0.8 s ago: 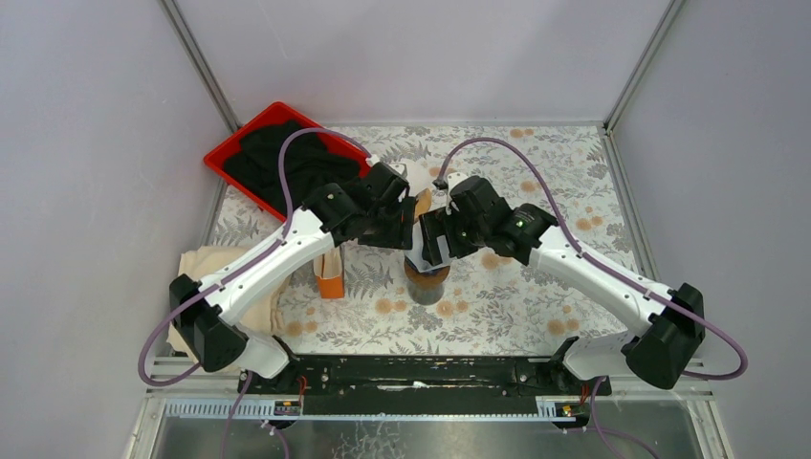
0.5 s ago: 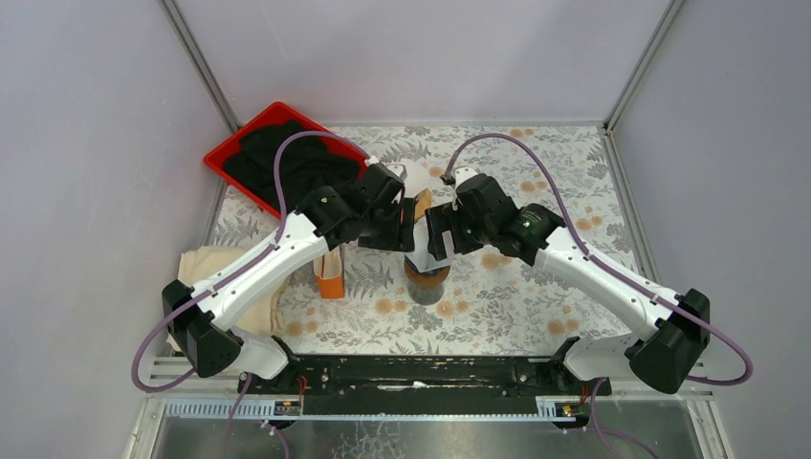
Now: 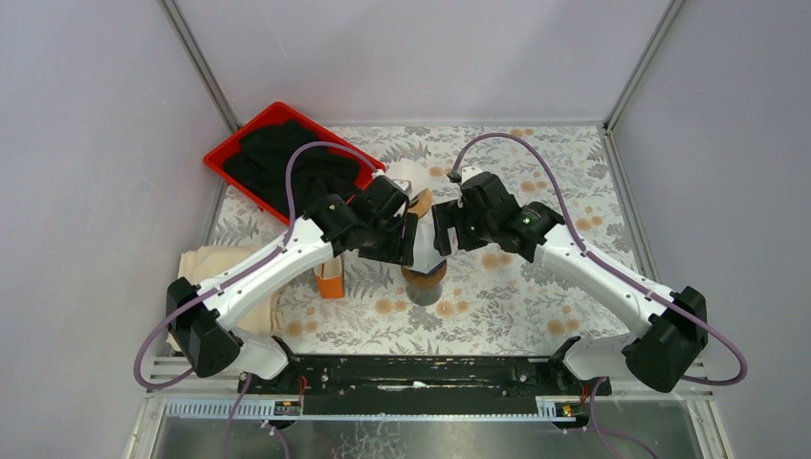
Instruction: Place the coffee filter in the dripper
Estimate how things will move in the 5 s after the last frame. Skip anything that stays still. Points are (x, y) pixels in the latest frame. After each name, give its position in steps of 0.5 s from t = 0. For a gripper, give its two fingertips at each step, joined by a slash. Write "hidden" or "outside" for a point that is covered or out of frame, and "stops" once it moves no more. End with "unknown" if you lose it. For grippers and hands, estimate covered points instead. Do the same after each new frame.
robot's left gripper: (388, 258)/(413, 262) (386, 252)/(413, 257) (386, 240)/(413, 244) (385, 235)/(412, 237) (386, 238)/(414, 240) (383, 245)/(411, 248) (382, 252)/(410, 255) (382, 252)/(410, 255) (382, 248)/(411, 252) (378, 235)/(411, 238) (330, 212)/(366, 206)
robot's right gripper: (436, 244)/(469, 234) (432, 247)/(465, 237) (430, 252)/(461, 241) (432, 257)/(463, 246) (431, 260)/(462, 249) (430, 254)/(462, 243) (431, 258)/(462, 247) (432, 256)/(463, 245) (431, 253)/(462, 241) (431, 244)/(463, 232) (468, 214)/(506, 203)

